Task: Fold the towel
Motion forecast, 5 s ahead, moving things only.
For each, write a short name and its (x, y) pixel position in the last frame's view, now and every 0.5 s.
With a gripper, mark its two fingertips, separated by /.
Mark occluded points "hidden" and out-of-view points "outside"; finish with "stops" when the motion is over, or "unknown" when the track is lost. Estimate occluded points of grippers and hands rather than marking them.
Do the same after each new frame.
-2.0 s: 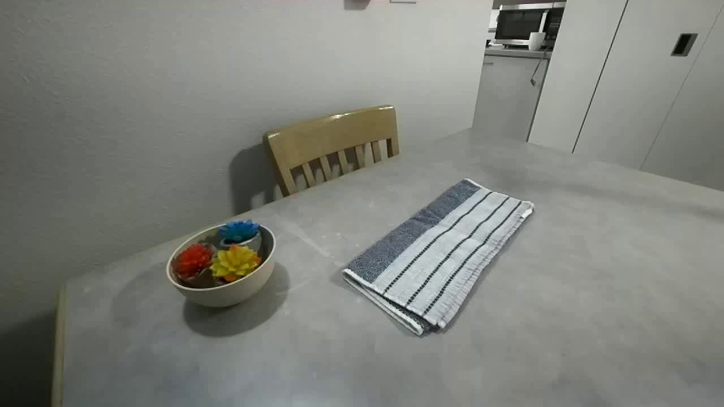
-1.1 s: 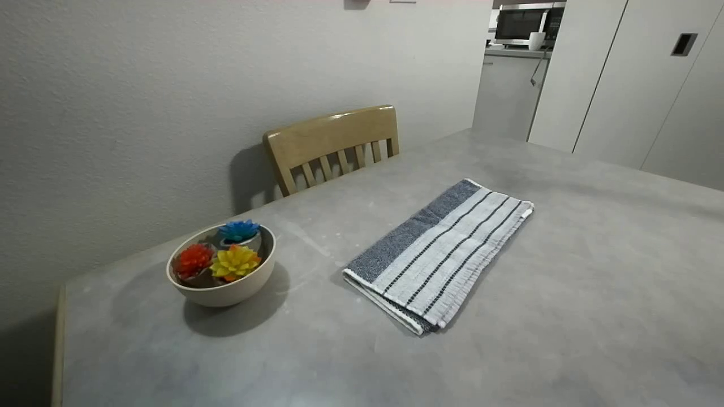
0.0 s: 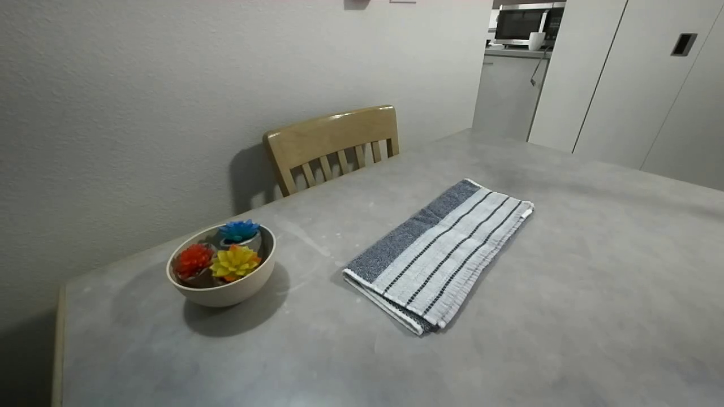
gripper: outside outside outside outside outside outside outside outside outside outside (710, 25)/(678, 37)

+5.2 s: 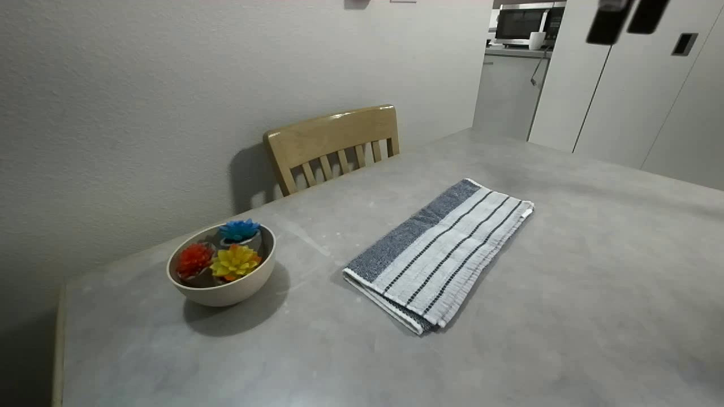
gripper: (632, 29)/(598, 39) (564, 48)/(540, 54) (559, 51)/(533, 58) (508, 116)/(478, 138) (455, 180)/(425, 210) (443, 180)/(410, 207) (439, 212)/(399, 243) (428, 252)/(384, 285) (414, 259)/(368, 289) (419, 252)/(372, 280) (412, 271)/(368, 306)

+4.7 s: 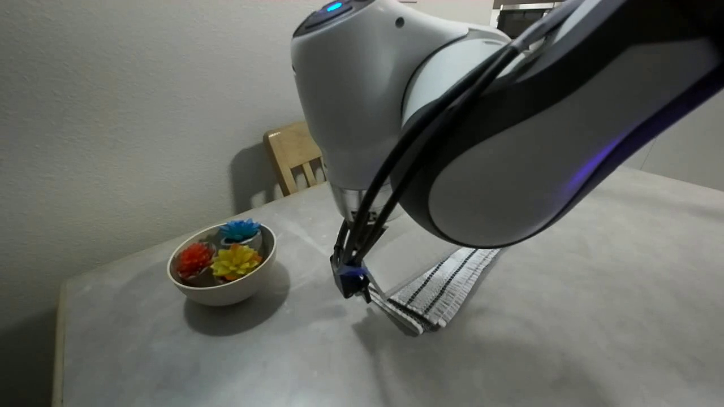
gripper: (414, 263)/(368, 296) (420, 268)/(381, 306) (430, 272)/(400, 316) (421, 267)/(396, 313) (402, 258)/(374, 300) (390, 259)/(352, 295) (389, 267)/(343, 301) (389, 263)/(344, 296) (393, 259)/(348, 291) (401, 260)/(358, 293) (406, 266)/(364, 301)

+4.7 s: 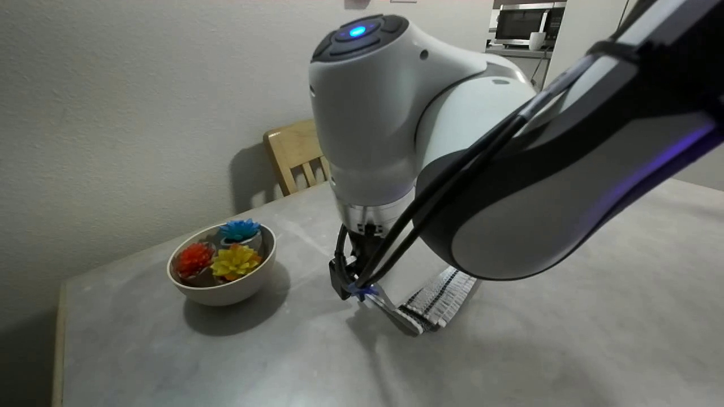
blue and white striped towel: (441, 253) (441, 253) (441, 253) (440, 254) (437, 255) (432, 258) (428, 254) (430, 242) (436, 232) (441, 222) (451, 211)
gripper: (403, 262)/(361, 296) (406, 267)/(365, 302) (408, 266)/(369, 301) (399, 273)/(373, 296) (389, 281)/(385, 285) (380, 288)/(376, 292) (364, 271)/(360, 275) (372, 242)/(368, 245) (405, 207)/(402, 210) (423, 184)/(420, 187) (439, 170)/(437, 172)

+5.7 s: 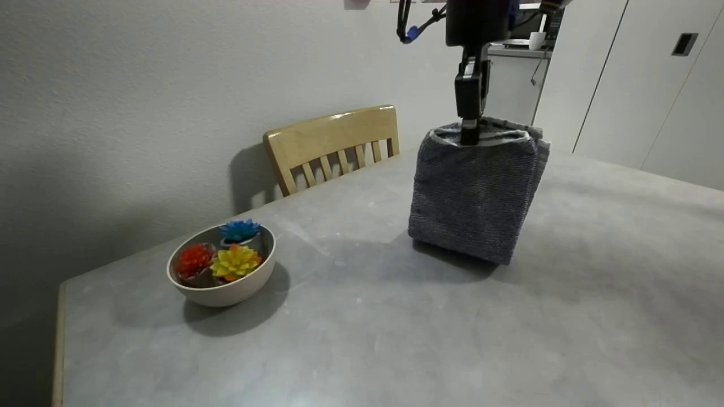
blue and white striped towel: (476, 191) (487, 181) (503, 181) (518, 190) (513, 195) (509, 200) (504, 205) (502, 212) (500, 218) stops
gripper: (469, 141)/(469, 143) (485, 128)/(484, 129) (504, 128)/(504, 129) (519, 144)/(519, 144) (513, 153)/(514, 154) (500, 157)/(501, 158) (495, 165)/(496, 166) (497, 176)/(498, 177) (493, 167)/(497, 169) (485, 147)/(490, 151) (477, 128)/(469, 137)

